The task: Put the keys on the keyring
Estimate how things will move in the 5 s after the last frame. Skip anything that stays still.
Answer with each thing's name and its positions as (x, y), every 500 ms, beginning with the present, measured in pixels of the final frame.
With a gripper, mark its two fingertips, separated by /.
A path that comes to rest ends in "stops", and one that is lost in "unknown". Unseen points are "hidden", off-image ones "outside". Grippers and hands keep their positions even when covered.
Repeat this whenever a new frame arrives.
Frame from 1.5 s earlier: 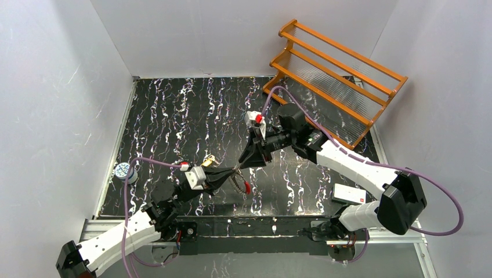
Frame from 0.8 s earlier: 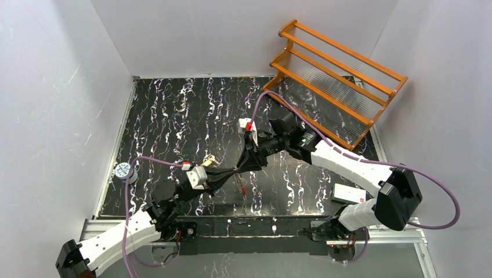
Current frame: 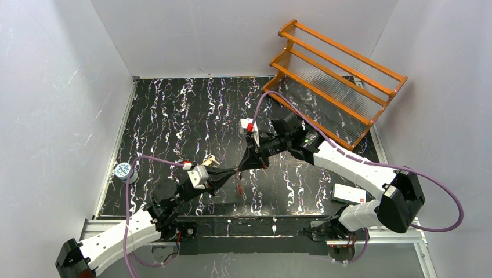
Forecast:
robot's right gripper: (238, 168)/(238, 168) (239, 169)/(239, 169) (240, 172)/(240, 172) (244, 177)/(243, 167) (239, 172)/(238, 166) (237, 171)/(237, 168) (237, 171)/(237, 171) (241, 167)/(241, 167) (238, 176)/(238, 176) stops

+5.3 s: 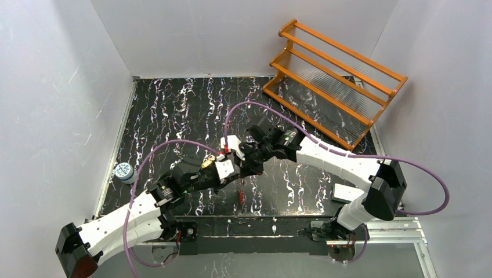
robot's left gripper: (240, 177)/(240, 177) (240, 176)/(240, 176) (235, 171)/(235, 171) (233, 169)/(233, 169) (235, 170)/(235, 170) (235, 170)/(235, 170) (235, 170)/(235, 170) (235, 170)/(235, 170) (234, 167)/(236, 172) (233, 160)/(237, 167) (233, 171)/(236, 179)
robot's right gripper: (239, 177)/(239, 177) (238, 181)/(238, 170) (244, 172)/(244, 165) (241, 172)/(239, 166) (239, 169)/(239, 169) (239, 171)/(238, 168) (240, 169)/(238, 160) (236, 171)/(235, 166) (238, 168)/(238, 168) (236, 176)/(236, 176) (236, 179)/(236, 179)

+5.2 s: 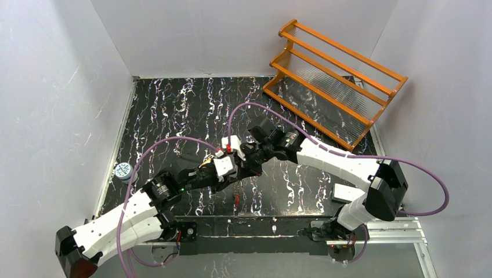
robot's right gripper: (237, 178)/(237, 178) (238, 178)/(238, 178) (238, 178)/(238, 178) (237, 179)/(237, 179) (236, 178)/(236, 178) (237, 179)/(237, 179) (240, 180)/(239, 168) (237, 175)/(237, 169) (239, 173)/(239, 173) (240, 173)/(240, 173) (240, 177)/(240, 177)

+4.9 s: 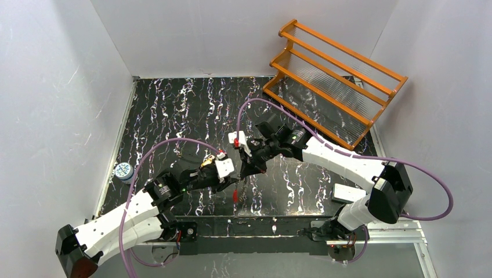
large metal keyring with red grip: (238, 190) (239, 187) (243, 188) (244, 187) (243, 182) stops
robot's left gripper: (237, 174)/(239, 179) (240, 175)/(241, 178) (240, 175)/(240, 175) (238, 172)/(238, 172) stops
robot's right gripper: (240, 176)/(240, 176) (240, 177)/(240, 177) (239, 180)/(238, 170) (247, 168)/(246, 161) (246, 171)/(244, 165) (245, 170)/(244, 167) (244, 168)/(244, 168) (244, 168)/(244, 168) (243, 171)/(243, 169) (247, 173)/(246, 157) (249, 173)/(254, 156)

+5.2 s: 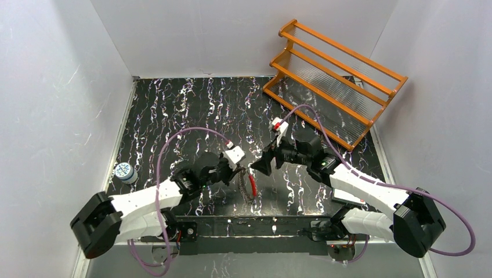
robot's left gripper: (242, 168)/(242, 168) (241, 151)/(252, 159) (221, 158)/(239, 162) (217, 175)/(234, 174) (224, 176)/(234, 173) (228, 178)/(235, 176) stops
robot's right gripper: (251, 164)/(262, 151) (257, 157)/(273, 152) (252, 171)/(266, 167) (252, 175)/(261, 173) (253, 179)/(258, 178) (251, 188)/(255, 187) (251, 193)/(256, 194) (252, 197)/(257, 197) stops

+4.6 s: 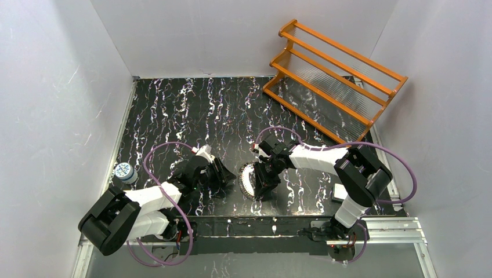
large metal keyring with red grip: (252, 181) (253, 181) (253, 180) (252, 174) (249, 169) (250, 163) (252, 165) (251, 174) (250, 179) (247, 176) (240, 174)
robot's left gripper: (230, 179)/(236, 177) (231, 180)/(236, 177) (231, 180)/(236, 177) (231, 180)/(236, 177) (229, 176)/(234, 174) (231, 165)/(236, 167) (236, 159)/(239, 165) (243, 165)/(245, 172) (247, 170)/(247, 172) (247, 169)/(247, 169) (239, 170)/(239, 170)
robot's right gripper: (255, 195)/(259, 195) (255, 199)/(260, 198) (256, 197)/(260, 197) (259, 189)/(259, 189) (264, 179)/(264, 179) (259, 165)/(259, 165) (256, 156)/(256, 156) (251, 168)/(251, 168) (250, 170)/(250, 170) (250, 171)/(250, 166) (253, 175)/(255, 153)

